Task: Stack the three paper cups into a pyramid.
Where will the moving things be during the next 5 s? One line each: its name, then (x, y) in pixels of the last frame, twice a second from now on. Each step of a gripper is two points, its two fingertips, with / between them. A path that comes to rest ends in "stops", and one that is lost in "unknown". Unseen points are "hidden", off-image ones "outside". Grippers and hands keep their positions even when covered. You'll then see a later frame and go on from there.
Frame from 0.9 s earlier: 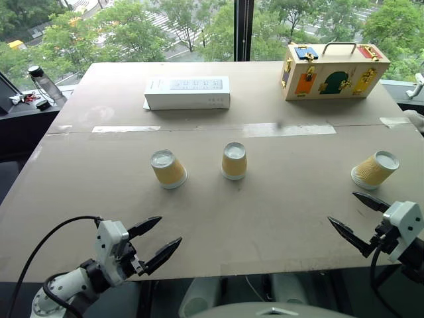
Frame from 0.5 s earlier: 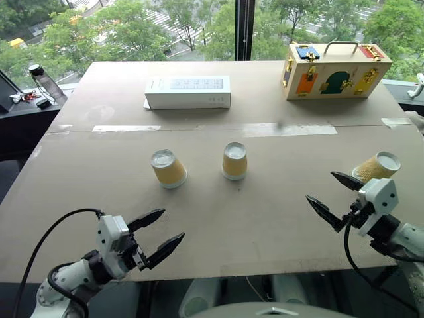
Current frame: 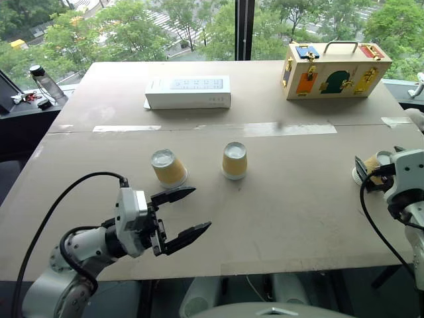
yellow paper cup: (375, 170) (374, 169) (370, 166) (304, 157) (275, 171) (275, 181) (277, 183) stops
yellow paper cup: (234, 161) (234, 161) (234, 161) (234, 161) (234, 161) (234, 161) (234, 161) (234, 161) (237, 158) (240, 159) (242, 173)
left gripper: (196, 188)/(212, 222) (213, 184)/(227, 221) (211, 187)/(225, 222) (193, 195)/(210, 225) (183, 198)/(202, 227) (185, 195)/(204, 222) (202, 176)/(222, 198) (219, 156)/(240, 174) (231, 145)/(249, 162) (236, 143)/(254, 159) (237, 159)/(253, 176)
right gripper: (355, 156)/(394, 146) (367, 157)/(391, 152) (364, 157)/(386, 151) (296, 154)/(317, 140) (267, 171)/(283, 151) (272, 184)/(286, 162) (293, 195)/(307, 166) (314, 207)/(327, 170) (320, 203)/(338, 166) (320, 203)/(338, 165) (319, 213)/(335, 174)

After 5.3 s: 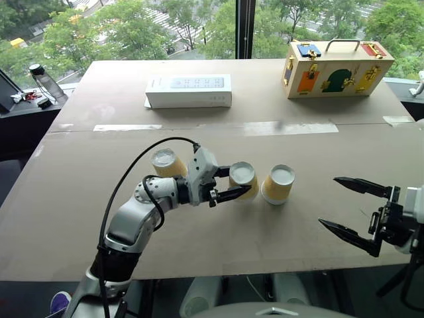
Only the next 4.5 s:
yellow paper cup: (244, 182) (246, 181) stops
yellow paper cup: (169, 169) (169, 169) (169, 169) (169, 169) (171, 168) (176, 166) (177, 165) (218, 146) (259, 148) (275, 159)
left gripper: (237, 168)/(252, 186) (240, 168)/(255, 185) (244, 166)/(258, 186) (230, 161)/(245, 184) (187, 157)/(207, 175) (151, 155)/(176, 167) (165, 154)/(186, 164) (210, 135)/(225, 144) (254, 134)/(267, 148) (270, 139)/(282, 163)
right gripper: (318, 219)/(333, 179) (338, 209)/(347, 167) (357, 202)/(360, 159) (362, 209)/(360, 165) (356, 208)/(353, 163) (353, 201)/(351, 156) (354, 204)/(353, 159) (373, 200)/(379, 159) (387, 199)/(397, 161) (389, 202)/(399, 164)

